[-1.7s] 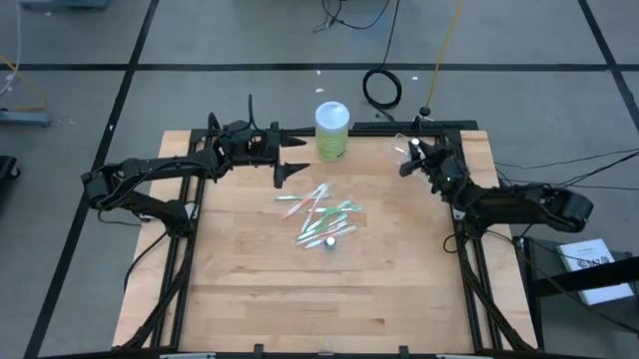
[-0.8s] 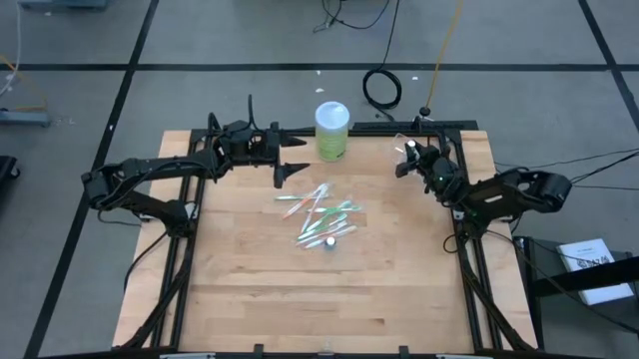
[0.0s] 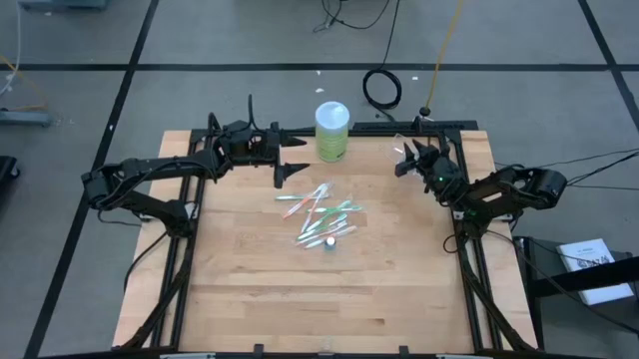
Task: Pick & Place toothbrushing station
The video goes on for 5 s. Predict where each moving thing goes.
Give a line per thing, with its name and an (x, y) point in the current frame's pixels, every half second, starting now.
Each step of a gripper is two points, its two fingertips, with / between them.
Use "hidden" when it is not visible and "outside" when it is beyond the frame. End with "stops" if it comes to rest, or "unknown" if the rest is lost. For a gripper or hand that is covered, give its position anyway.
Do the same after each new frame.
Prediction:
robot's left gripper: (307, 143)/(309, 164) (307, 145)/(310, 165) (311, 153)/(312, 175) (305, 208)/(301, 230) (311, 234)/(309, 256) (327, 235)/(327, 256) (328, 231)/(331, 252) (330, 232)/(332, 253) (330, 237)/(332, 259) stops
robot's right gripper: (404, 143)/(411, 140) (392, 145)/(398, 141) (373, 166)/(376, 155) (370, 168)/(374, 156) (368, 174)/(371, 160) (372, 181)/(376, 166) stops

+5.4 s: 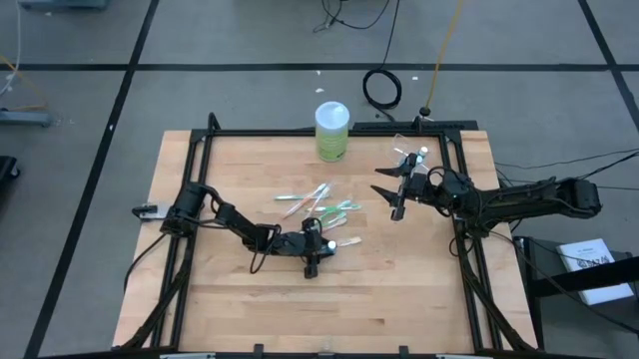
small blue bottle with white cap: (330, 247) (332, 247) (332, 247) (331, 248) (331, 248) (330, 248) (331, 249) (331, 246) (329, 215) (343, 191) (346, 186)
robot's left gripper: (333, 243)/(333, 253) (335, 244)/(336, 253) (334, 244)/(335, 253) (332, 241)/(334, 256) (334, 240)/(334, 256) (336, 242)/(336, 257) (336, 245)/(336, 255) (337, 243)/(337, 251) (333, 211)/(333, 218) (348, 188)/(349, 195) (353, 173)/(353, 180)
robot's right gripper: (371, 184)/(375, 170) (371, 184)/(375, 170) (371, 185)/(375, 170) (371, 185)/(375, 170) (371, 185)/(375, 170) (371, 185)/(375, 170) (371, 185)/(375, 170) (371, 185)/(375, 170) (372, 184)/(375, 170) (366, 187)/(369, 173) (352, 185)/(356, 171)

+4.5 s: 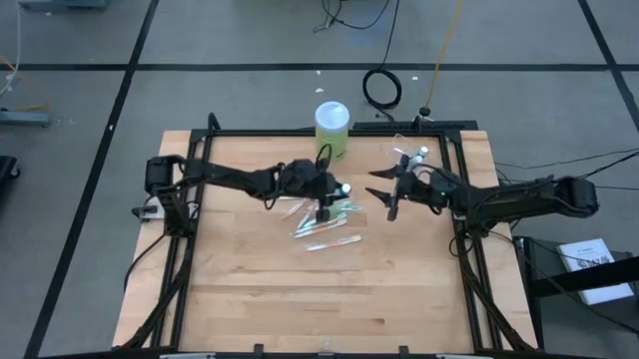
small blue bottle with white cap: (343, 191) (346, 186) (348, 180) (349, 180) (349, 181) (349, 180) (365, 163) (410, 146) (413, 149) (408, 154) (408, 158)
robot's left gripper: (348, 188)/(349, 195) (353, 173)/(353, 180) (353, 177)/(353, 184) (354, 179)/(354, 186) (355, 182)/(355, 188) (355, 183)/(356, 190) (353, 172)/(355, 191) (347, 164)/(346, 187) stops
robot's right gripper: (366, 187)/(369, 173) (352, 185)/(356, 171) (348, 181)/(352, 168) (349, 179)/(351, 170) (348, 179)/(351, 170) (348, 177)/(350, 172) (357, 164)/(359, 159) (407, 142)/(412, 139) (410, 145)/(415, 143) (403, 150)/(409, 147) (400, 146)/(412, 141)

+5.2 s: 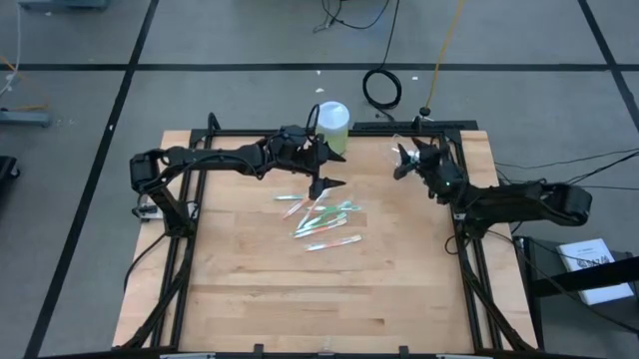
orange and white toothbrush: (305, 201) (305, 201) (305, 201) (305, 201) (305, 201) (312, 195) (324, 185) (335, 176) (345, 177) (363, 167) (386, 155)
robot's left gripper: (345, 161)/(345, 183) (320, 166)/(325, 185) (288, 195)/(297, 213) (288, 202)/(297, 219) (291, 210)/(294, 217) (295, 201)/(296, 202) (320, 171)/(321, 173) (336, 178)/(336, 180) (345, 181)/(345, 183) (344, 177)/(345, 180) (343, 176)/(346, 188)
robot's right gripper: (398, 143)/(410, 138) (379, 154)/(385, 143) (377, 159)/(383, 148) (377, 158)/(383, 147) (377, 158)/(383, 147) (377, 158)/(383, 147) (369, 161)/(375, 150) (355, 172)/(357, 157) (354, 173)/(355, 161) (354, 168)/(354, 168) (384, 149)/(384, 148)

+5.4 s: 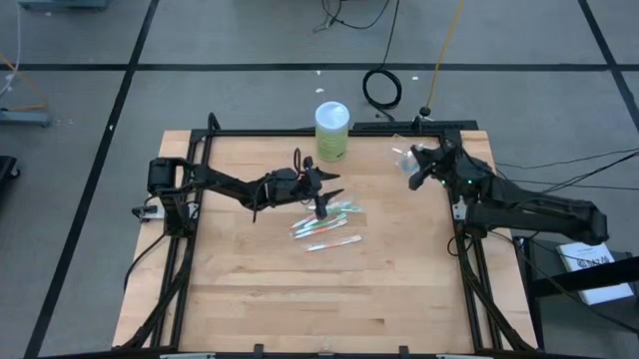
orange and white toothbrush: (414, 152) (440, 146) (440, 148) (439, 152) hidden hidden hidden hidden hidden hidden hidden
robot's left gripper: (340, 176)/(344, 189) (340, 176)/(344, 189) (340, 176)/(344, 189) (339, 178)/(343, 190) (339, 178)/(343, 190) (339, 178)/(343, 190) (339, 178)/(343, 190) (339, 178)/(343, 190) (339, 179)/(342, 191) (321, 199)/(322, 211) (304, 214)/(307, 225)
robot's right gripper: (413, 147)/(414, 147) (436, 143)/(436, 143) (432, 147)/(433, 147) (432, 150)/(433, 150) (430, 156)/(430, 156) (431, 149)/(440, 148) (450, 141)/(463, 140) (461, 140)/(473, 140) (460, 128)/(473, 129) (417, 145)/(426, 138) (412, 148)/(421, 141)

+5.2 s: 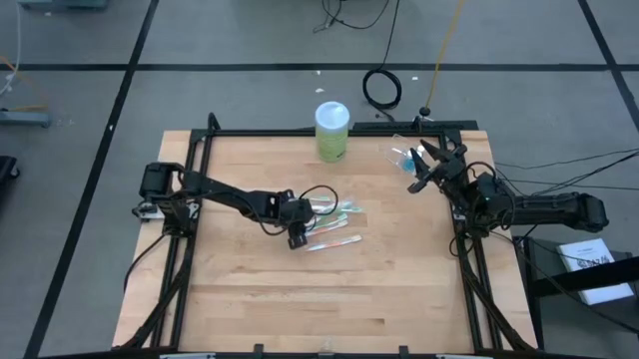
white and pink toothbrush: (321, 208) (321, 210) (322, 202) (340, 178) (353, 173) (355, 174) (355, 175) (369, 170) (402, 158) (424, 153) (437, 153)
robot's left gripper: (302, 216)/(305, 227) (304, 221)/(304, 222) (307, 212)/(307, 212) (331, 182)/(331, 182) (346, 178)/(346, 178) (347, 177)/(347, 177) (346, 177)/(346, 178) (346, 176)/(346, 178) (345, 171)/(347, 185) stops
robot's right gripper: (412, 148)/(421, 141) (412, 148)/(420, 141) (411, 148)/(420, 142) (392, 159)/(402, 149) (371, 171)/(377, 158) (362, 176)/(365, 162) (360, 171)/(362, 166) (363, 165)/(363, 165) (404, 143)/(404, 142) (434, 140)/(435, 140) (437, 147)/(438, 147)

